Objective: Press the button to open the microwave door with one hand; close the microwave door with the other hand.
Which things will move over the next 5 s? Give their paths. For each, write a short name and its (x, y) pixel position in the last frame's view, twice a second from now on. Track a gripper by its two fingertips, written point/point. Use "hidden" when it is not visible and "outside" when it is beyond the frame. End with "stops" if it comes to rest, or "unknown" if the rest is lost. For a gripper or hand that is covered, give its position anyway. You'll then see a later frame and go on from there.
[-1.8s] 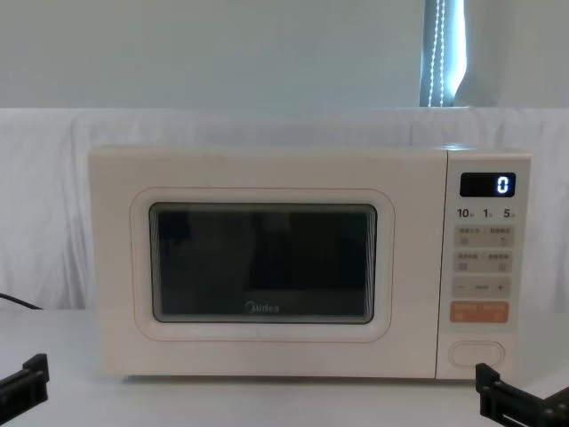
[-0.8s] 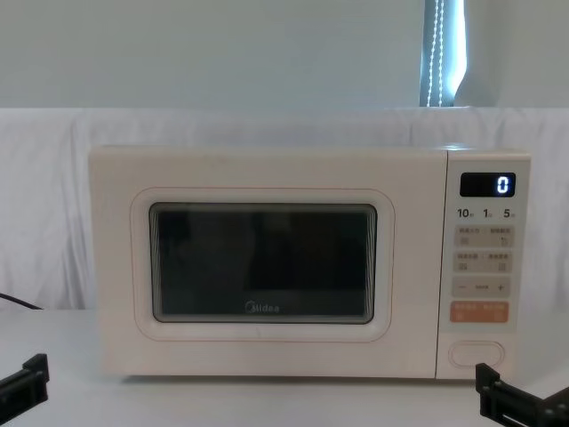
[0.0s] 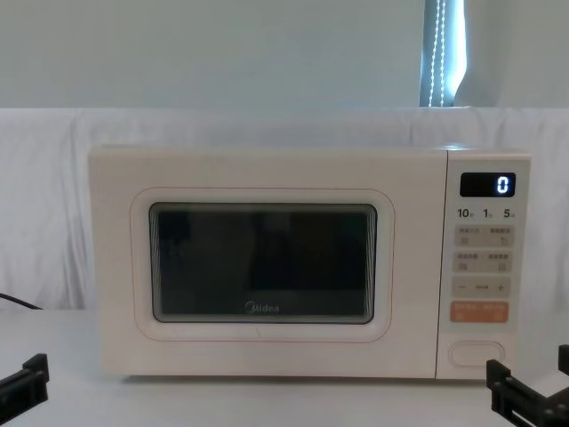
right gripper: (493, 371)/(563, 358) (517, 368)/(545, 362) (525, 368)/(543, 365) (531, 368)/(541, 367) (531, 369)/(541, 369) (517, 372)/(525, 372) (502, 356)/(511, 356) (492, 354)/(501, 354) (486, 354)/(495, 354) stops

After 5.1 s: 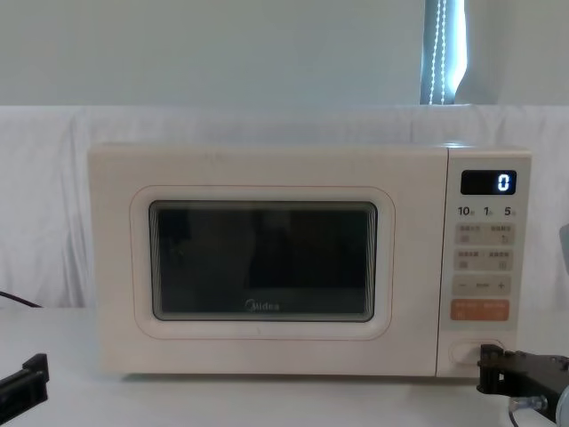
cream microwave door with dark window: (269, 262) (269, 262) (269, 262) (267, 261) (268, 260) (269, 260) (259, 287) (218, 297) (169, 303) (149, 305) (149, 305)
right gripper: (485, 355)/(493, 355) (483, 353)/(491, 353) (481, 351)/(489, 351) (477, 349)/(485, 349) (477, 348)/(485, 348) (478, 347)/(486, 347) (474, 348)/(482, 348) (482, 350)/(491, 350) (494, 351)/(503, 351) (500, 352)/(509, 352) (502, 353)/(511, 353)

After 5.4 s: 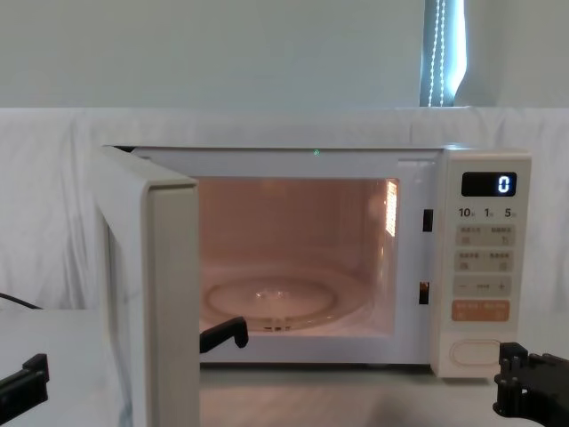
cream microwave door with dark window: (149, 305) (149, 305) (149, 305) (149, 305) (149, 305) (149, 305) (149, 305) (149, 305) (149, 305) (163, 305) (208, 303)
left gripper: (40, 366)/(0, 366) (40, 366)/(0, 366) (40, 366)/(0, 366) (32, 364)/(0, 364) (10, 365)/(0, 365) (3, 358)/(0, 358) (0, 350)/(0, 350) (26, 291)/(16, 291) (71, 245)/(61, 245) (110, 218)/(100, 217) (153, 209)/(143, 208)

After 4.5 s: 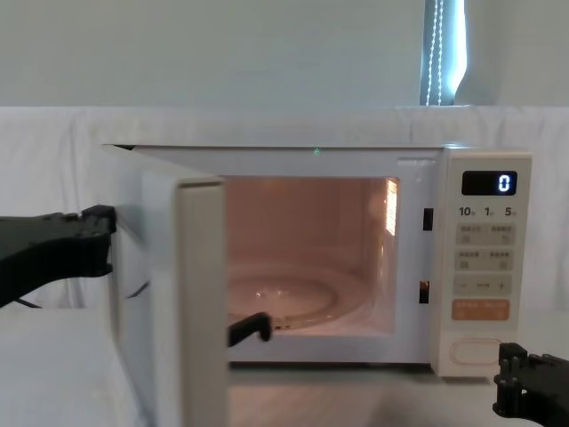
cream microwave door with dark window: (163, 305) (208, 303) (245, 296) (265, 288) (273, 280) (274, 276) (275, 272) (275, 268) (274, 266) stops
left gripper: (110, 218)/(100, 217) (153, 209)/(143, 208) (203, 203)/(194, 202) (251, 198)/(242, 197) (276, 193)/(269, 193) (292, 194)/(284, 194) (305, 190)/(297, 190) (308, 176)/(300, 176) (303, 173)/(295, 173) stops

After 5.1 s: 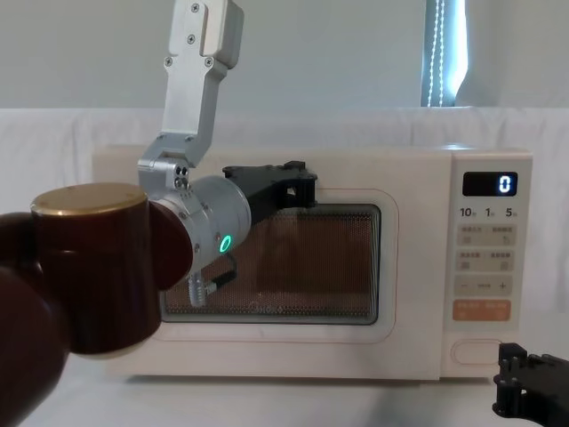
left gripper: (301, 172)/(293, 172) (303, 173)/(295, 173) (307, 166)/(299, 166) (281, 180)/(273, 180) (205, 241)/(196, 241) (128, 303)/(119, 303) (98, 332)/(88, 332) (98, 334)/(88, 334) (98, 334)/(88, 334) (105, 333)/(85, 333) (124, 331)/(73, 331)
right gripper: (504, 354)/(513, 354) (504, 354)/(513, 354) (504, 354)/(513, 354) (504, 354)/(513, 354) (504, 354)/(513, 354) (504, 354)/(513, 354) (504, 354)/(513, 354) (504, 354)/(514, 354) (491, 354)/(521, 351) (473, 354)/(535, 349) (464, 355)/(544, 348)

